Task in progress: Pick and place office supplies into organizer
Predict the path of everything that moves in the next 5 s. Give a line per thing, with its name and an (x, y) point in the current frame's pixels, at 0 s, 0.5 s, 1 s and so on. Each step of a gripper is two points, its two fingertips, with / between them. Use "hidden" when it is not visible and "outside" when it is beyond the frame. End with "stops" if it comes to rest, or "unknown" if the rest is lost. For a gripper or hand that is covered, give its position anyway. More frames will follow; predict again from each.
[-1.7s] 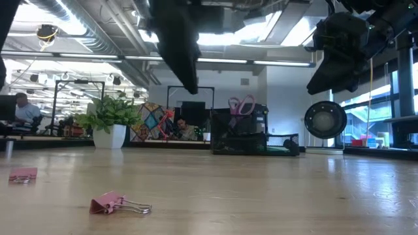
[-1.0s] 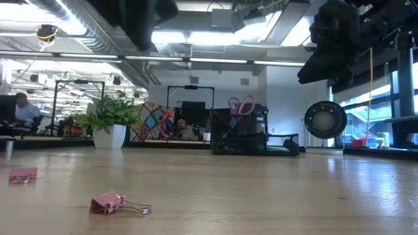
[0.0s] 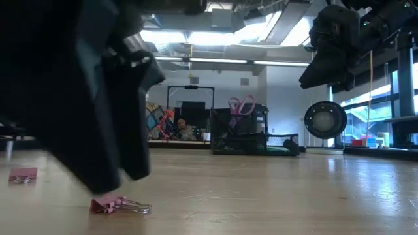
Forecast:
pink binder clip: (116, 204) (116, 204) (119, 202) (122, 201) (140, 166) (191, 110) (229, 103) (234, 105) (236, 107) hidden hidden
robot's left gripper: (143, 170)/(115, 181) (115, 215)/outside (98, 223)/outside (92, 227)/outside (96, 208)/(85, 214) (200, 90)/(201, 89) (228, 102)/(229, 104) (233, 105)/(235, 106) (236, 110)/(238, 111) (236, 126)/(237, 127) (235, 127)/(237, 128)
robot's right gripper: (299, 82)/(301, 87) (299, 82)/(301, 87) (299, 83)/(301, 87) (300, 83)/(301, 87) (300, 83)/(301, 87) (299, 82)/(301, 87) (297, 80)/(299, 85) (293, 73)/(294, 79) (291, 75)/(293, 81) stops

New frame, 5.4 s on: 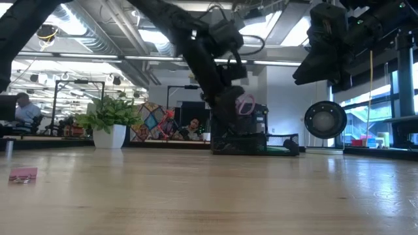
pink binder clip: (23, 175) (23, 175) (23, 175) (23, 175) (23, 175) (23, 175) (23, 175) (26, 175) (38, 174) (73, 155) (138, 126)
robot's left gripper: (233, 122)/(236, 123) (185, 104)/(176, 104) (130, 97)/(103, 93) (89, 93)/(47, 86) (72, 121)/(22, 118) (55, 148)/(1, 149) (45, 168)/outside (51, 172)/(15, 175) (53, 171)/(33, 174) (71, 162)/(54, 163) (157, 123)/(152, 124)

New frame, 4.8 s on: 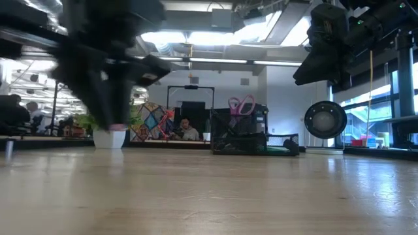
pink binder clip: (118, 127) (170, 125) (221, 122) hidden hidden hidden hidden hidden hidden hidden hidden
robot's left gripper: (121, 128)/(111, 128) (204, 112)/(204, 113) (222, 102)/(224, 103) (223, 128)/(224, 128) (221, 133)/(223, 134) (218, 107)/(219, 108) (109, 71)/(97, 69) outside outside outside outside

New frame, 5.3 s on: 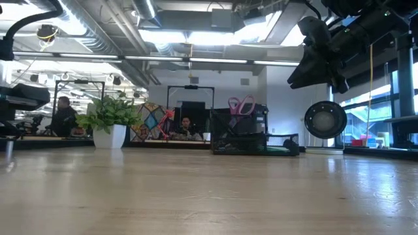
orange pencil: hidden hidden hidden hidden hidden hidden (27, 129) hidden hidden hidden (216, 3)
robot's left gripper: outside outside outside outside outside outside outside (90, 88)/(90, 88) (165, 47)/(165, 47) (191, 17)/(191, 18) (196, 12)/(196, 12)
robot's right gripper: (287, 83)/(290, 88) (287, 83)/(290, 88) (287, 83)/(290, 88) (287, 83)/(290, 88) (287, 83)/(290, 88) (287, 83)/(290, 88) (287, 82)/(290, 87) (280, 66)/(283, 72) (268, 13)/(268, 21) (251, 17)/(251, 34) outside/(221, 25)

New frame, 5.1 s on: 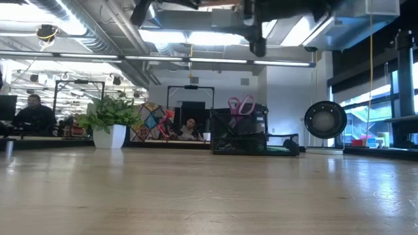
orange pencil: (216, 3) (212, 1) (212, 1) (217, 3) (222, 5) (223, 8) (224, 10) (224, 45) (220, 76) (219, 99) (223, 108)
robot's left gripper: (198, 7)/(198, 7) (199, 3)/(199, 3) (199, 3)/(199, 3) (199, 3)/(199, 3) (199, 3)/(199, 4) (199, 3)/(197, 6) (196, 4)/(191, 13) (167, 17)/(166, 22) (169, 18)/(169, 16) (170, 22)/(171, 19) (170, 23)/(171, 20)
robot's right gripper: (214, 0)/(216, 28) outside/(201, 19) outside/(201, 20) outside/(201, 17) (199, 3)/(200, 9) (199, 5)/(200, 10) (199, 5)/(200, 10) (204, 27)/(205, 31) (208, 49)/(210, 50) (199, 82)/(200, 82) (205, 94)/(206, 94)

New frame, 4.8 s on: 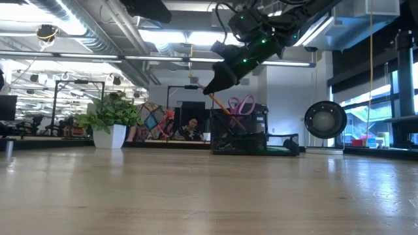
orange pencil: (222, 107) (223, 109) (223, 116) stops
robot's left gripper: (170, 23)/(171, 20) (170, 23)/(171, 20) (170, 23)/(171, 20) (170, 23)/(171, 20) (170, 23)/(171, 20) (163, 32)/(163, 29) (93, 55)/(83, 50) outside outside outside outside
robot's right gripper: (203, 93)/(204, 92) (206, 97)/(207, 96) (206, 104)/(206, 104) (207, 107)/(209, 107) (211, 107)/(213, 106) (216, 93)/(219, 93) (238, 65)/(242, 68) (230, 79)/(235, 82) (209, 61)/(214, 67) (220, 71)/(224, 76) (221, 72)/(225, 76)

